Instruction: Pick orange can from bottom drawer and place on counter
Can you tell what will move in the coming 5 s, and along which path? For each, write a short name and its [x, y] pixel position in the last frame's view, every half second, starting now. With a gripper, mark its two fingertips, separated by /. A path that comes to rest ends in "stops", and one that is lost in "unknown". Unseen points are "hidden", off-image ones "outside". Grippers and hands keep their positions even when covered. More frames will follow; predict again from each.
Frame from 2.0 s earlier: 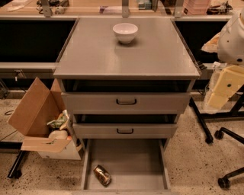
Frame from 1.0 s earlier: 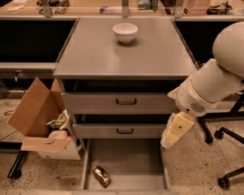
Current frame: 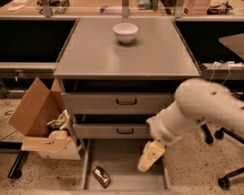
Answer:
robot gripper: [141, 169]/[146, 121] [125, 183]/[129, 143] [118, 185]/[122, 150] [113, 184]/[119, 152] [110, 182]/[119, 154] [107, 182]/[118, 160] [103, 185]/[113, 165] [101, 184]/[110, 162] [100, 184]/[109, 163] [98, 182]/[106, 166] [98, 179]/[104, 170]

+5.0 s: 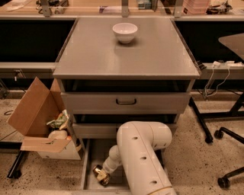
orange can: [101, 175] [105, 173] [108, 170] [112, 168] [113, 168] [114, 167] [118, 163] [123, 157] [128, 151] [134, 141] [136, 137]
robot gripper: [98, 179]/[104, 170] [102, 177]/[107, 168] [106, 174]/[111, 165] [109, 173]/[114, 164] [110, 173]/[115, 163] [112, 171]/[116, 159] [116, 169]/[120, 155] [120, 164]/[125, 148] [125, 158]/[130, 141] [132, 149]/[136, 131] [133, 145]/[138, 128]

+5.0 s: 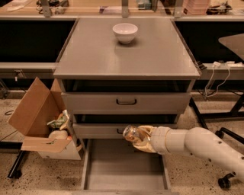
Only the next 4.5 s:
orange can: [136, 137] [143, 113] [149, 88] [152, 79] [154, 71] [156, 61] [157, 52] [156, 50] [155, 49] [155, 48]
robot gripper: [133, 145]/[138, 128] [140, 121]/[145, 102] [148, 97]/[153, 77] [150, 89]/[155, 68] [152, 80]/[157, 59] [153, 71]/[159, 51] [154, 61]/[159, 43] [152, 58]/[158, 42] [151, 56]/[157, 41] [150, 54]/[156, 40]

